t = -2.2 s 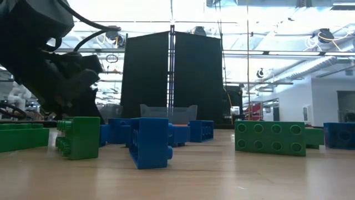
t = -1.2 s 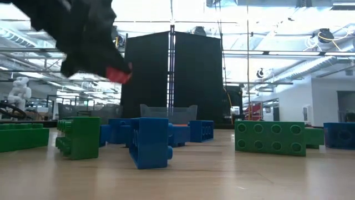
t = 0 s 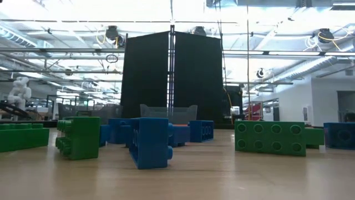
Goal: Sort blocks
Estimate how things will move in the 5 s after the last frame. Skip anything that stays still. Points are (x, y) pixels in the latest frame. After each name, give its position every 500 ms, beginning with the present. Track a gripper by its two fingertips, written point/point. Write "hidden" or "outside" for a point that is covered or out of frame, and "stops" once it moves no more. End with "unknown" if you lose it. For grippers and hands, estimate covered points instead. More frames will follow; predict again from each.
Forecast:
robot's left gripper: outside outside outside outside outside outside (26, 35)/(15, 10) (62, 82)/(75, 62) (28, 89)/(49, 78) outside/(5, 111) (2, 129)/(24, 131)

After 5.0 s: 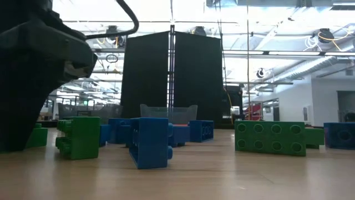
long green block: (20, 138) (23, 132) (55, 107) (112, 74) (110, 59) (105, 63) (103, 82) (104, 93) (105, 101) hidden hidden
translucent grey bin: (90, 116) (90, 116) (90, 116) (90, 116) (90, 116) (90, 116) (90, 116) (90, 116) (90, 116) (90, 116) (101, 115)
robot's left gripper: (2, 129)/(24, 131) (11, 130)/(22, 131) (58, 95)/(67, 96) (119, 68)/(126, 70) (113, 53)/(118, 55) (103, 53)/(110, 54) (102, 81)/(108, 81) (103, 90)/(109, 90) (105, 99)/(111, 99) (100, 100)/(114, 101) (126, 94)/(139, 89)

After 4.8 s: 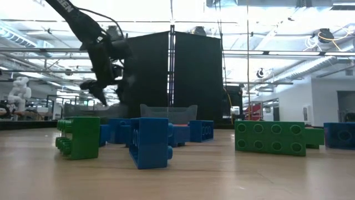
green block: hidden hidden hidden hidden hidden hidden hidden (139, 109) (126, 79) (115, 65) (110, 81)
translucent grey bin: (96, 115) (108, 115) stops
robot's left gripper: (107, 101)/(122, 100) (135, 80)/(147, 72) (134, 68)/(143, 53) (121, 93)/(130, 85) (119, 115)/(128, 114) (124, 125)/(135, 127) (131, 125)/(136, 126) (132, 104)/(136, 103) (124, 67)/(129, 66) (109, 61)/(115, 61) (104, 75)/(110, 76)

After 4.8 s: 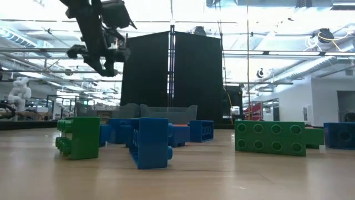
green block: (110, 73) (110, 92) (110, 96) (109, 99) hidden hidden hidden hidden hidden hidden hidden
green block: (78, 138) (78, 138) (78, 138) (78, 138) (78, 138) (78, 138) (78, 138) (76, 138) (72, 138) stops
blue block: (122, 131) (122, 131) (122, 131) (122, 131) (122, 131) (122, 131) (122, 131) (120, 131) (115, 131) stops
robot's left gripper: (105, 70)/(112, 70) (104, 87)/(111, 89) (108, 94)/(115, 95) (104, 94)/(115, 96) (112, 95)/(125, 96) (151, 70)/(161, 63) (166, 82)/(172, 77) (170, 107)/(176, 106) (165, 120)/(170, 122) (167, 119)/(171, 120) (171, 105)/(175, 105)

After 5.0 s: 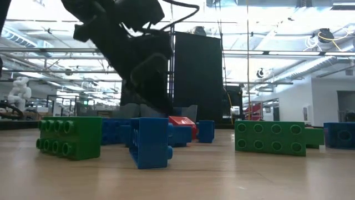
blue block: (165, 110) (168, 76) (157, 82) (153, 91) (153, 105) hidden hidden hidden hidden hidden hidden
robot's left gripper: (171, 105)/(175, 105) (169, 71)/(174, 70) (153, 78)/(159, 77) (150, 89)/(155, 88) (149, 95)/(156, 94) (153, 91)/(163, 90) (172, 68)/(180, 59) (133, 66)/(149, 51) (118, 79)/(134, 68) (124, 98)/(143, 87) (115, 119)/(135, 112)

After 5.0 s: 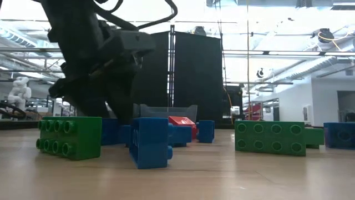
blue block: (111, 131) (129, 112) (148, 94) (166, 75) (177, 88) (184, 101) hidden hidden hidden hidden hidden
robot's left gripper: (115, 119)/(135, 112) (115, 122)/(122, 120) (144, 90)/(148, 89) (168, 71)/(171, 70) (179, 82)/(182, 81) (186, 95)/(189, 94) (183, 96)/(194, 92) (201, 46)/(209, 36) (217, 47)/(222, 35) (206, 95)/(219, 87) (201, 106)/(217, 99)

